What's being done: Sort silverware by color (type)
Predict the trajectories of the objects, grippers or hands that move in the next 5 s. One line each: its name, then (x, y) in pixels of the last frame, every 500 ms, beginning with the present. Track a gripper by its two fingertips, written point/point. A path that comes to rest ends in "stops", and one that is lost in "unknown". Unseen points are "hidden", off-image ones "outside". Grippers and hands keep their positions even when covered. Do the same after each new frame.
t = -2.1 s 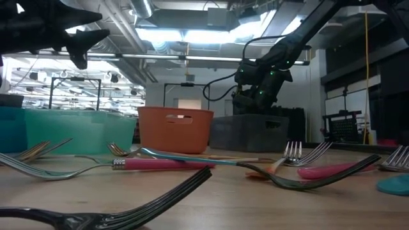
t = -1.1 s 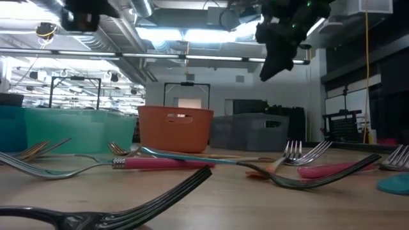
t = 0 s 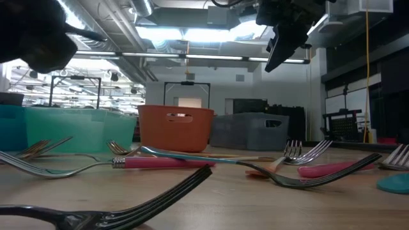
copper fork: (20, 154) (20, 154) (20, 154) (20, 154) (22, 154) (23, 153) (25, 145) (46, 95) (69, 63) (90, 48) (99, 55)
robot's left gripper: outside outside outside outside outside outside outside outside/(2, 97) (53, 47)/(54, 47) (84, 40)/(85, 39) (91, 64)/(91, 64)

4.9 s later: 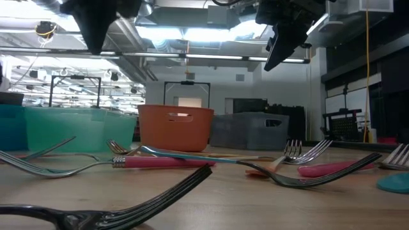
copper fork: (101, 48) (91, 85) hidden hidden hidden hidden hidden hidden hidden hidden hidden
robot's left gripper: (94, 57)/(95, 57) (84, 96)/(85, 96) (68, 114)/(69, 114) (79, 122)/(80, 122) (83, 125)/(85, 124) (84, 125)/(86, 125) (85, 125)/(89, 125) (87, 126)/(92, 125) (87, 125)/(92, 124) (105, 109)/(109, 107) (109, 106)/(112, 105)
robot's right gripper: (268, 68)/(266, 72) (268, 68)/(266, 72) (267, 68)/(265, 71) (265, 67)/(263, 70) (265, 67)/(263, 70) (265, 67)/(263, 70) (265, 67)/(263, 70) (265, 67)/(263, 70) (266, 67)/(264, 71) (267, 67)/(264, 70) (304, 53)/(297, 59)

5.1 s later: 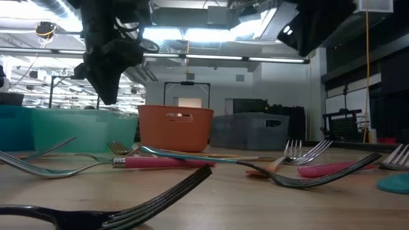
pink-handled fork: (363, 167) (363, 167) (363, 167) (363, 167) (363, 167) (362, 167) (360, 167) (359, 141) (358, 115) (275, 62) (228, 54)
robot's left gripper: (109, 106)/(112, 105) (114, 102)/(117, 102) (121, 100)/(124, 99) stops
robot's right gripper: (312, 50)/(304, 57) (386, 66)/(369, 72) (377, 116)/(361, 117) (374, 166)/(356, 162) (375, 168)/(358, 164) (377, 184)/(359, 179) (374, 184)/(369, 182) (373, 174)/(372, 174) (377, 135)/(375, 135) (286, 73)/(286, 74) (217, 44)/(217, 44)

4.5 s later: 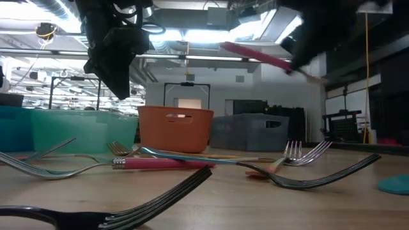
pink-handled fork: (275, 62) (228, 54) (185, 58) (170, 90) (167, 106) (169, 110) (171, 114) (171, 115) (171, 115) (174, 115) (177, 119)
robot's right gripper: (286, 73)/(286, 74) (217, 44)/(217, 44) (187, 61)/(187, 62) (172, 94)/(172, 95) (168, 111)/(168, 111) (171, 114)/(171, 115) (172, 119)/(174, 120) (172, 119)/(174, 120) (172, 119)/(174, 120) (173, 117)/(175, 117) (178, 122)/(180, 123)

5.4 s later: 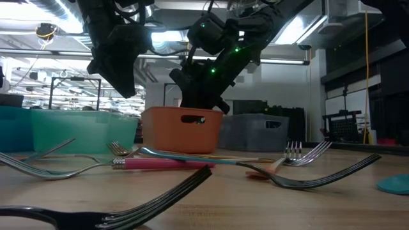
fork with teal plastic handle: (398, 184) (398, 184) (398, 184) (398, 184) (398, 184) (398, 184) (397, 183) (394, 178) (392, 169) (370, 148) (303, 104)
robot's left gripper: (129, 98)/(132, 96) (129, 98)/(132, 96) (129, 98)/(132, 96) (129, 98)/(132, 96) (129, 98)/(132, 96) (129, 98)/(132, 96) (129, 98)/(132, 96) (129, 98)/(132, 96) (129, 98)/(132, 96) (149, 89)/(153, 86) (167, 77)/(171, 73)
robot's right gripper: (177, 122)/(182, 123) (176, 121)/(180, 123) (208, 89)/(211, 91) (299, 72)/(295, 75) (405, 96)/(387, 98) outside outside outside outside (390, 134)/(389, 134) (298, 79)/(297, 78)

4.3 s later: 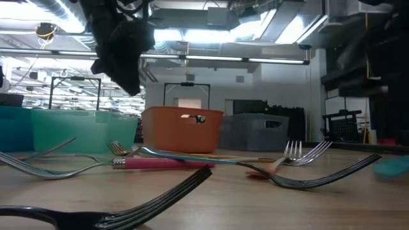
fork with teal plastic handle: (396, 165) (330, 122) (264, 78) (197, 34) (194, 34) (188, 32) (186, 32) (187, 34) (188, 34) (188, 34) (190, 41)
robot's left gripper: (136, 95)/(139, 93) (159, 83)/(163, 79) (182, 63)/(185, 58) (189, 52)/(192, 45) (189, 44)/(192, 36) (183, 32)/(186, 22) (178, 28)/(180, 18) (170, 36)/(171, 34) (169, 39)/(169, 38) (170, 38)/(170, 38) (175, 45)/(175, 45)
robot's right gripper: outside (326, 95)/(325, 95) (259, 63)/(259, 63) (212, 40)/(212, 40) (209, 45)/(209, 44) (207, 46)/(207, 45) (207, 46)/(207, 46) (207, 46)/(207, 46) (207, 46)/(207, 46) (207, 49)/(203, 42) (210, 45)/(205, 35)

